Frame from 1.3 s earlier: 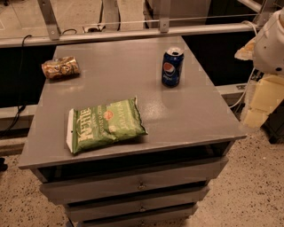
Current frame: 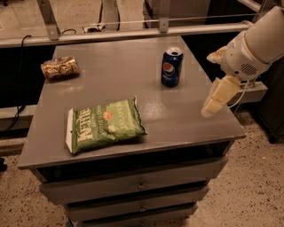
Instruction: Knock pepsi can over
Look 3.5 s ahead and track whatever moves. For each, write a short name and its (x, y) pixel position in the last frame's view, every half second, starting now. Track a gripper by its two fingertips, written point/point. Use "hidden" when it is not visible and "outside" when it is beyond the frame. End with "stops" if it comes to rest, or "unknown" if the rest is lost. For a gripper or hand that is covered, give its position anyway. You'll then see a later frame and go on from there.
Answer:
blue Pepsi can: (172, 67) (172, 67) (172, 67) (170, 68) (163, 68) (144, 80) (137, 84) (137, 84)
robot gripper: (205, 114)/(208, 58) (186, 105)/(197, 56) (172, 96)/(189, 56) (160, 91)/(179, 54) (147, 86)/(170, 51) (136, 81)/(162, 47) (143, 82)/(167, 49) (163, 85)/(181, 50)

